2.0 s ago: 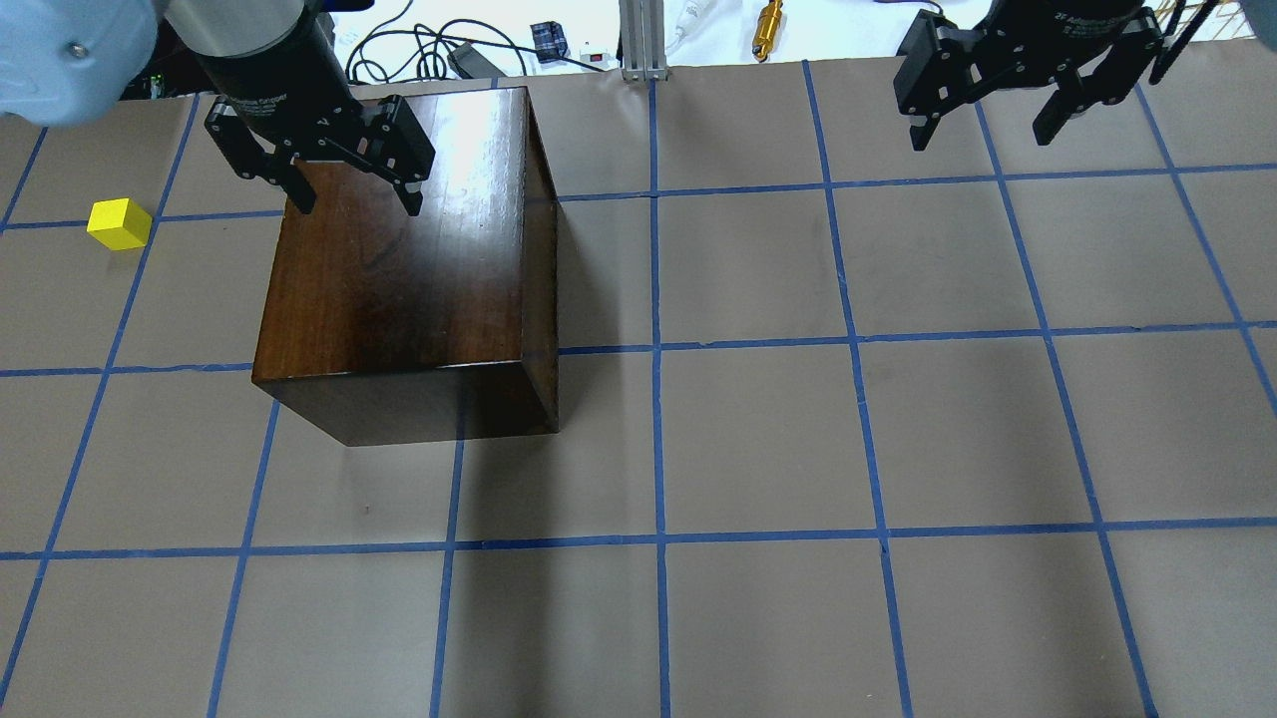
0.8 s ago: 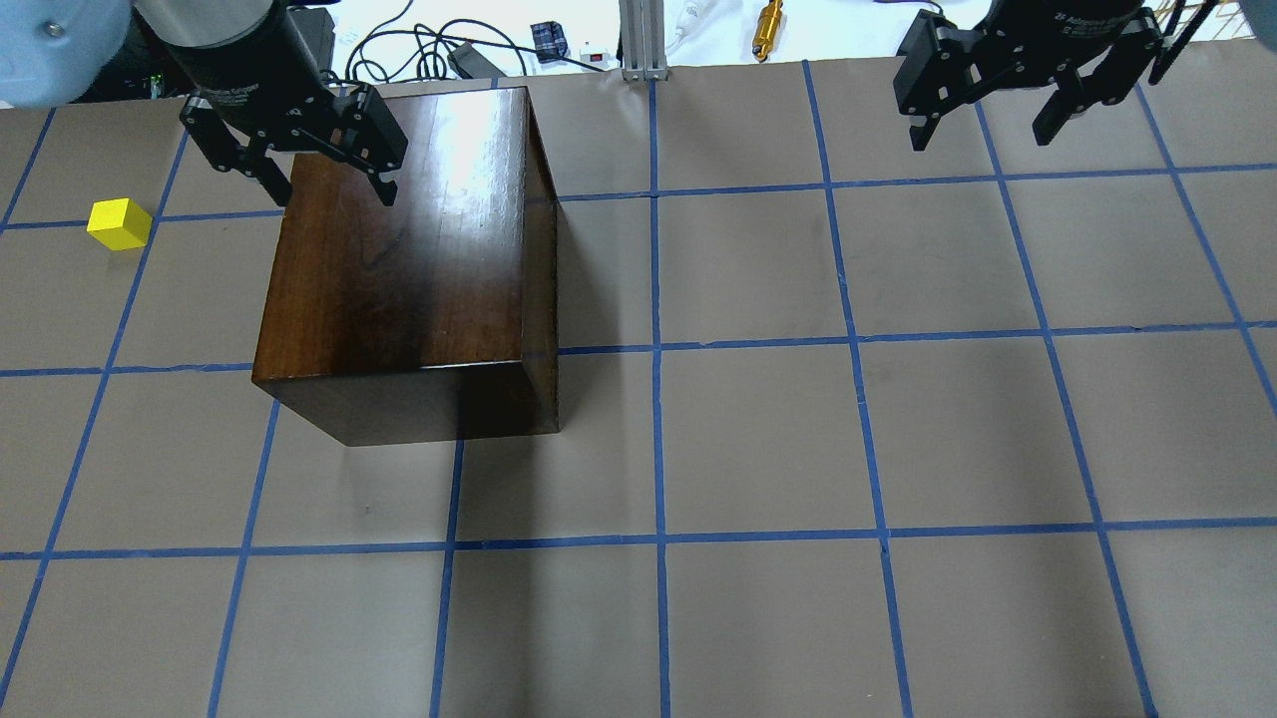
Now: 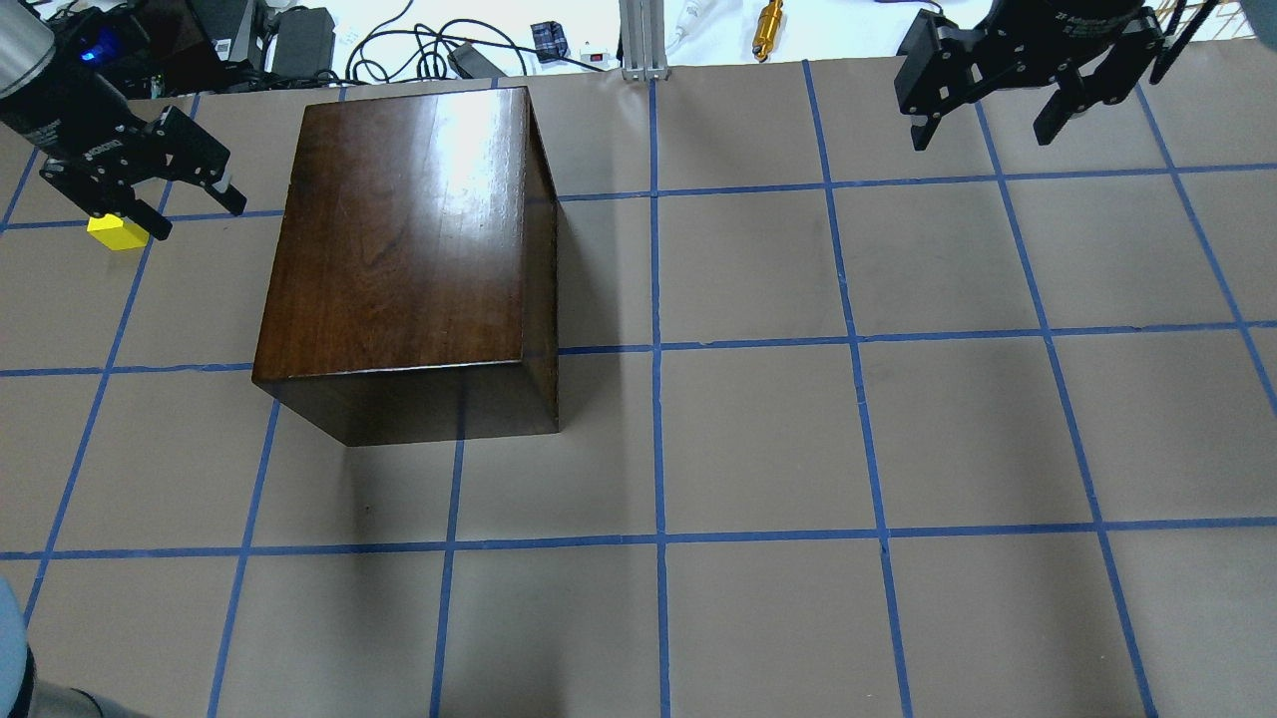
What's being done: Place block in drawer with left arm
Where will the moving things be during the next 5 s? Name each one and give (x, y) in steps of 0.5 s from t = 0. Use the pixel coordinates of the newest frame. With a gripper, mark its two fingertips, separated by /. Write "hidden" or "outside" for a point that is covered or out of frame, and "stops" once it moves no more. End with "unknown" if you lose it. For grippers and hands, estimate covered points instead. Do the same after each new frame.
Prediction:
robot's left gripper: (172, 233)/(241, 210) (212, 259)/(261, 232) (226, 279)/(272, 253) (228, 289)/(273, 262) (237, 292)/(282, 266) (243, 296)/(287, 270) (249, 300)/(293, 273) (255, 303)/(299, 277) (253, 302)/(298, 278) (246, 296)/(291, 273) (238, 301)/(285, 279)

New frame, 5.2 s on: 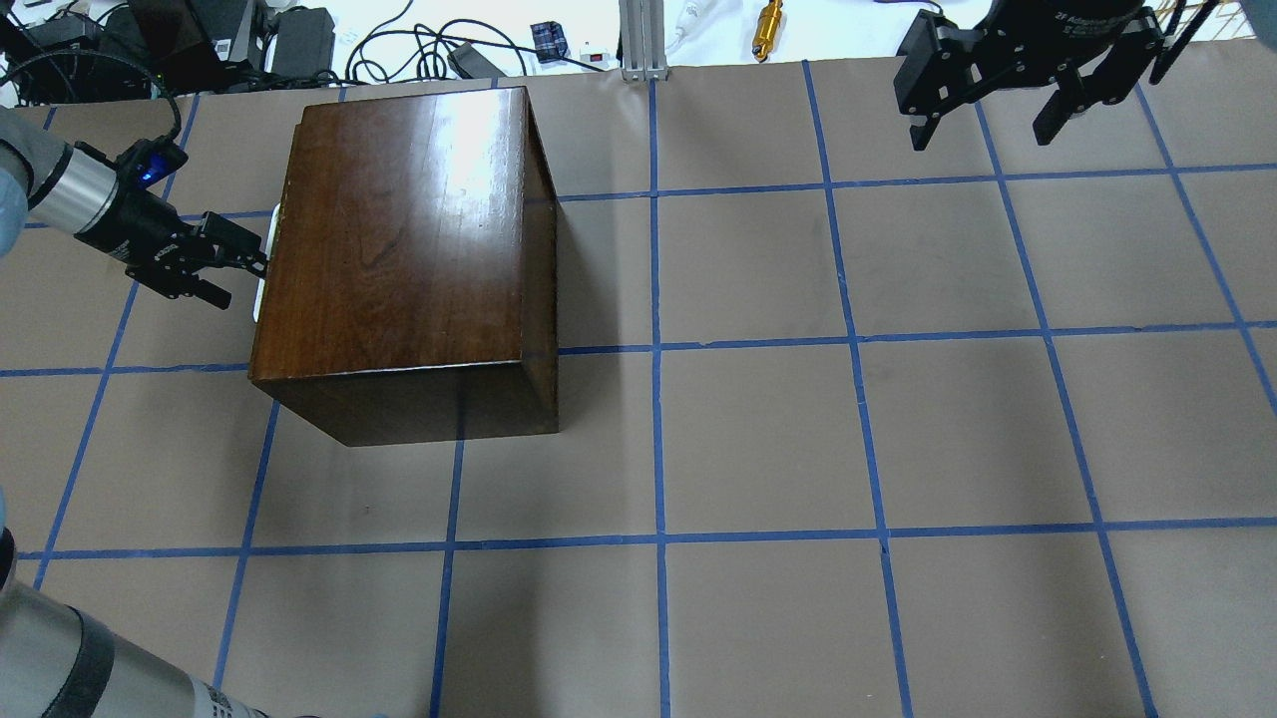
wooden drawer with metal handle: (327, 267) (320, 267) (299, 270) (281, 272) (266, 274) (252, 275) (238, 277) stops
robot's left gripper: (233, 302)/(281, 281) (225, 305)/(273, 284) (202, 304)/(251, 283) (183, 307)/(233, 285) (165, 309)/(215, 288) (146, 315)/(198, 293) (134, 318)/(186, 296) (129, 317)/(180, 296) (110, 300)/(163, 278) (60, 270)/(117, 254) (12, 247)/(74, 249)

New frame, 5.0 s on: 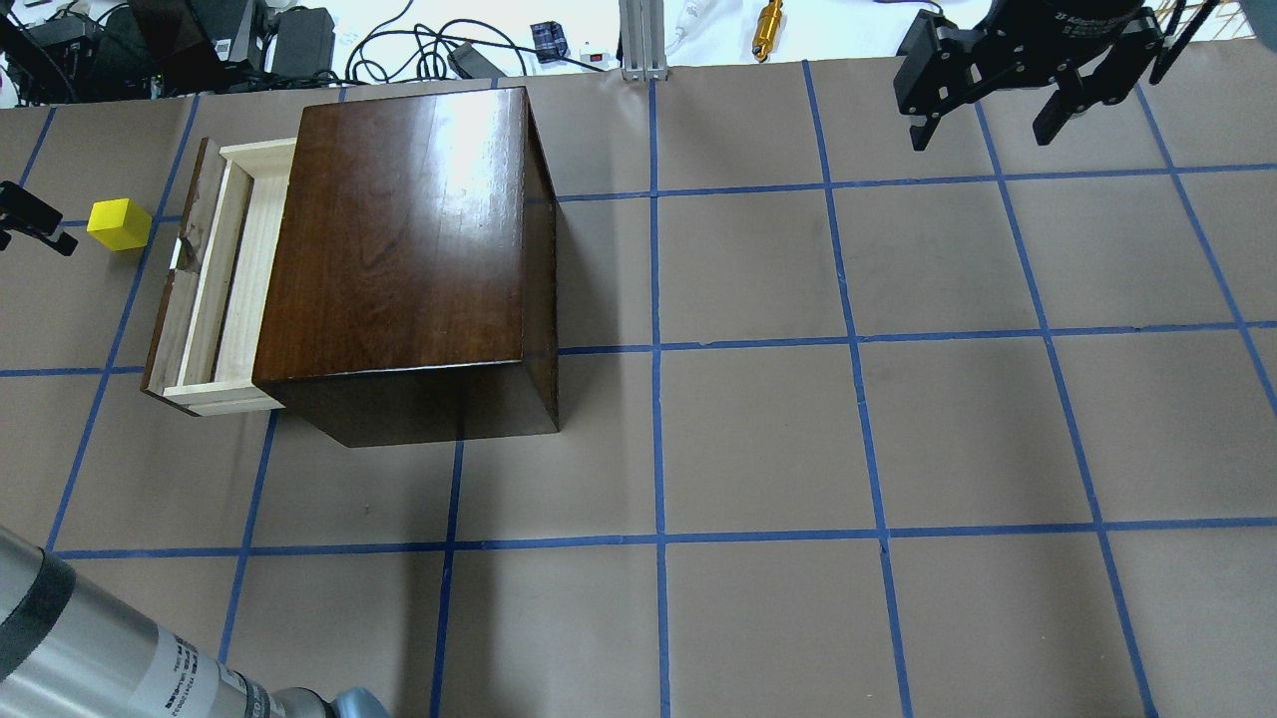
yellow block: (120, 223) (120, 223) (120, 223) (120, 223) (120, 223) (120, 223) (120, 223) (119, 223) (118, 222) (117, 221) (92, 205)
robot's left gripper: (10, 245)/(71, 249) (17, 219)/(67, 246) (40, 199)/(62, 245) (73, 200)/(69, 253) (90, 196)/(78, 251) (109, 193)/(97, 246) (118, 198)/(106, 250) (123, 203)/(112, 251) (122, 211)/(115, 243) (121, 210)/(114, 240) (96, 194)/(88, 226)

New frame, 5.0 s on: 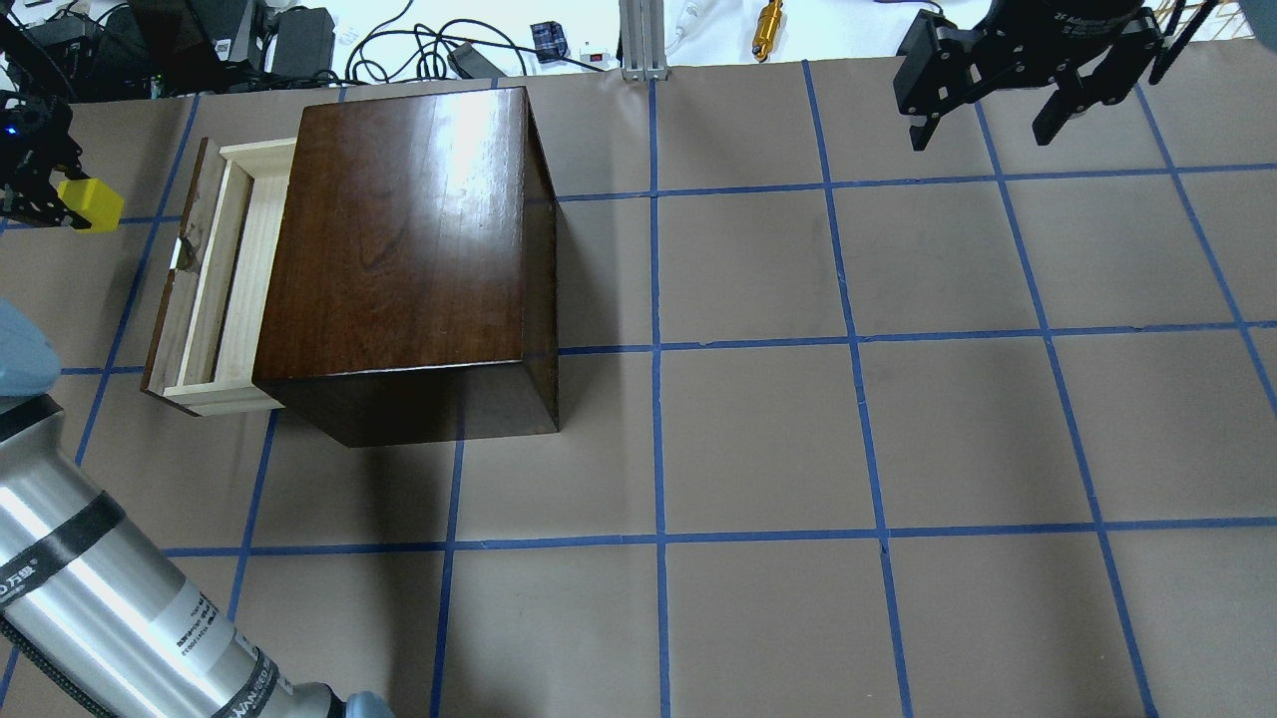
yellow block: (90, 203) (62, 174) (110, 159) (168, 196) (212, 226) (226, 238) (233, 250) (238, 273) stops
robot's left gripper: (93, 192)/(84, 224) (68, 161)/(51, 195) (117, 147)/(99, 183) (197, 184)/(182, 221) (219, 216)/(207, 254) (231, 224)/(221, 262) (240, 231)/(230, 268) (245, 229)/(231, 279) (230, 204)/(214, 268) (223, 166)/(220, 235) (302, 153)/(335, 217)

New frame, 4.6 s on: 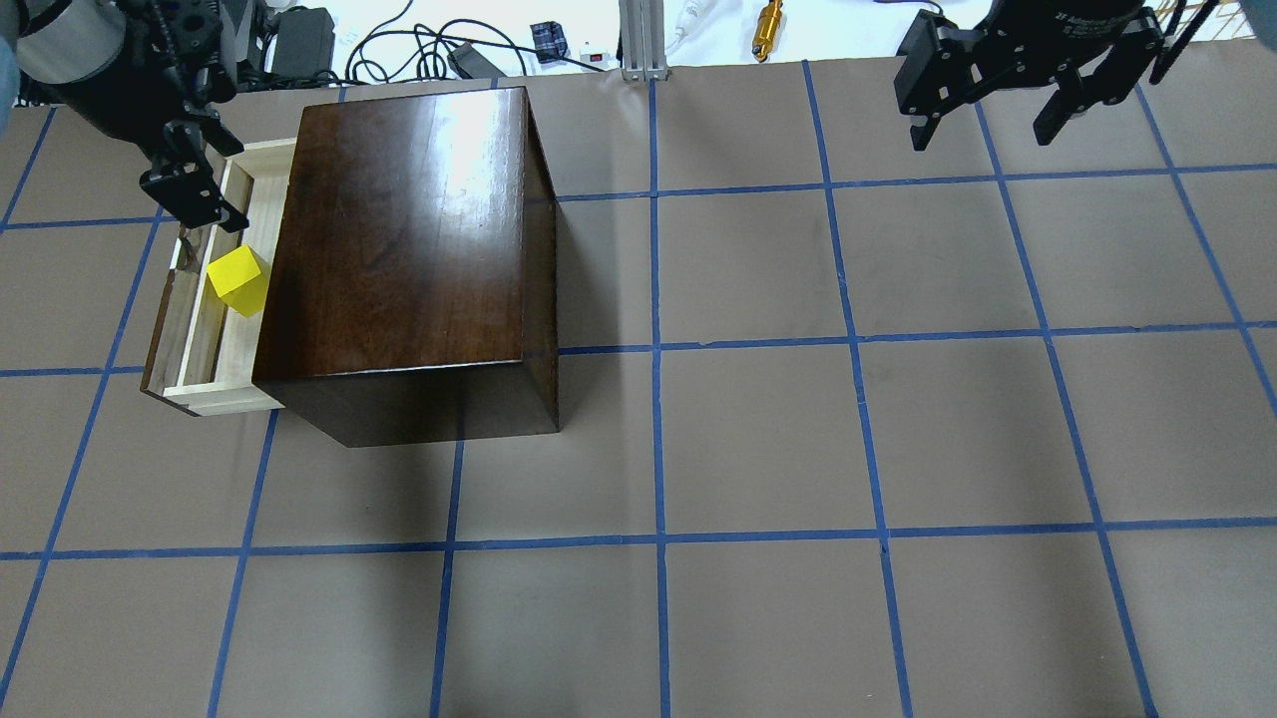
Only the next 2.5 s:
robot's left gripper: (238, 157)/(243, 226) (317, 158)/(360, 217) (328, 169)/(400, 206) (293, 172)/(384, 193) (294, 199)/(386, 210) (294, 207)/(386, 217)

